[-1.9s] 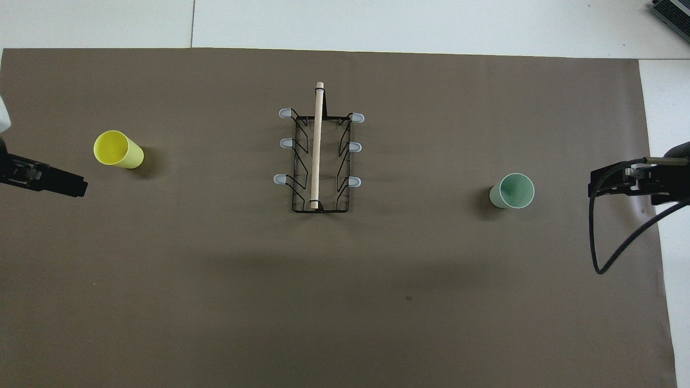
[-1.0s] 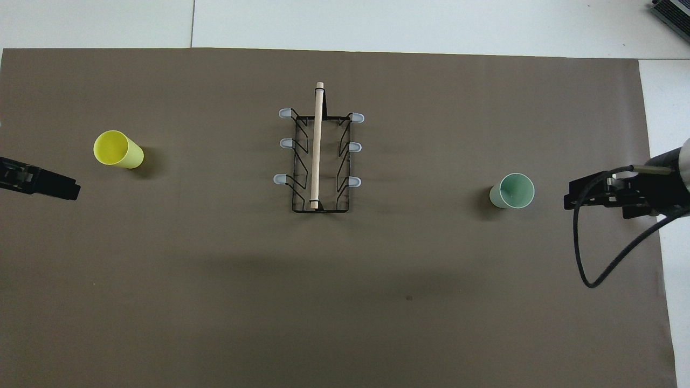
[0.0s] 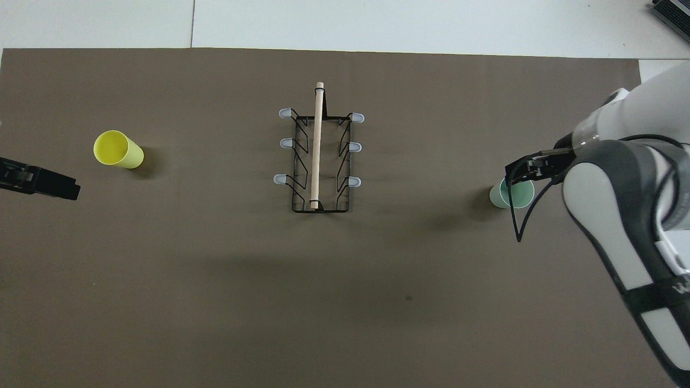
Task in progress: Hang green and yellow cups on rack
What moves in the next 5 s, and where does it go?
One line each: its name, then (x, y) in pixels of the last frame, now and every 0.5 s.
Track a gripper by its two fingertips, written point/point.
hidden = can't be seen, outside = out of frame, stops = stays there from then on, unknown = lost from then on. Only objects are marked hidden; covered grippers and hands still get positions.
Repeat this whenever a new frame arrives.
yellow cup: (118, 150) (118, 150) (118, 150) (118, 150) (118, 150) (118, 150) (118, 150) (118, 149) (120, 147) (133, 144) (148, 135)
green cup: (512, 192) hidden (512, 192) (512, 192) (512, 192) (514, 189) (517, 182) (528, 161) hidden hidden (515, 127)
robot's left gripper: (69, 190)/(9, 181) (66, 164)/(6, 159) (72, 118)/(18, 126) (89, 100)/(54, 130) (79, 96)/(63, 134) (76, 111)/(75, 150) (95, 146)/(106, 180) (104, 148)/(123, 177) (118, 139)/(141, 166) (126, 137)/(149, 165) (136, 129)/(151, 152)
robot's right gripper: (530, 182)/(490, 188) (518, 180)/(488, 208) (496, 184)/(490, 223) (490, 181)/(496, 218) (498, 172)/(507, 209) (505, 170)/(516, 206) (509, 171)/(518, 197) (524, 144)/(531, 172) (555, 118)/(553, 150) (545, 117)/(529, 146) (529, 119)/(505, 141)

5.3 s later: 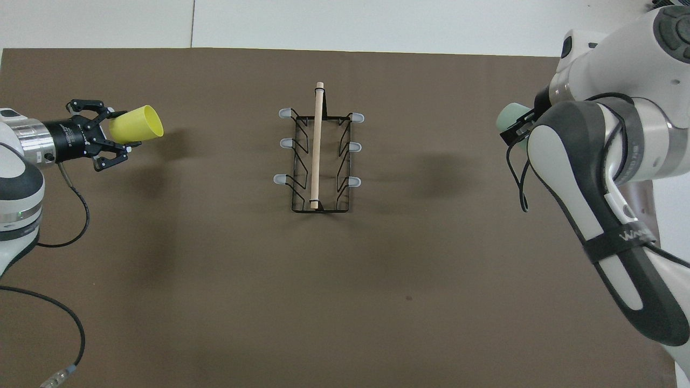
yellow cup: (137, 125) (132, 125) (159, 133) (205, 144) (247, 164) (267, 172) (278, 176) (284, 179) (292, 183) stops
green cup: (519, 124) (506, 114) (488, 103) (467, 110) (421, 151) (389, 169) (368, 169) (353, 170) (353, 175) (349, 185) (348, 186)
robot's left gripper: (123, 113)/(135, 140) (118, 104)/(123, 136) (153, 105)/(142, 136) (207, 119)/(181, 142) (255, 142)/(224, 159) (279, 155)/(252, 173) (292, 169)/(265, 186) (295, 167)/(262, 187) (287, 158)/(248, 181) (247, 143)/(199, 156) (153, 150)/(98, 148)
robot's right gripper: (533, 118)/(507, 136) (509, 114)/(482, 122) (487, 95)/(466, 100) (465, 102)/(448, 116) (414, 146)/(395, 165) (386, 165)/(366, 187) (369, 154)/(350, 177) (354, 157)/(336, 179) (356, 163)/(338, 184) (365, 158)/(341, 187) (392, 143)/(364, 172)

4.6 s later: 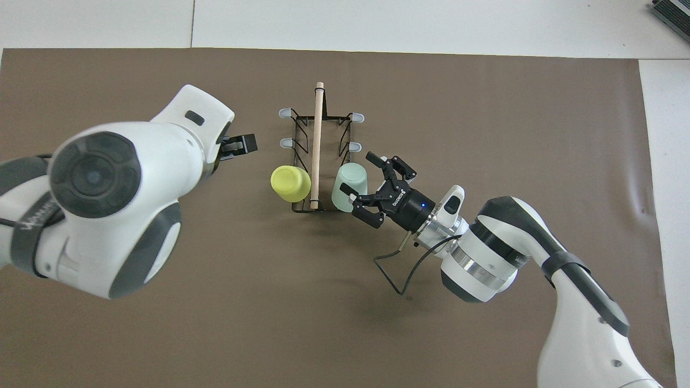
robot's left gripper: (233, 143)/(183, 152) (140, 154)/(85, 150) (88, 177)/(31, 167) (86, 183)/(30, 173) (86, 186)/(29, 176) (99, 191)/(41, 181) (83, 188)/(24, 179) (84, 190)/(25, 183) stops
robot's right gripper: (367, 156)/(343, 185) (400, 141)/(372, 170) (491, 124)/(465, 161) (589, 127)/(571, 173) (626, 120)/(603, 168) (584, 132)/(548, 172) (569, 161)/(516, 184) (615, 185)/(551, 192) (630, 182)/(569, 182) (638, 183)/(577, 182) (633, 191)/(574, 190)

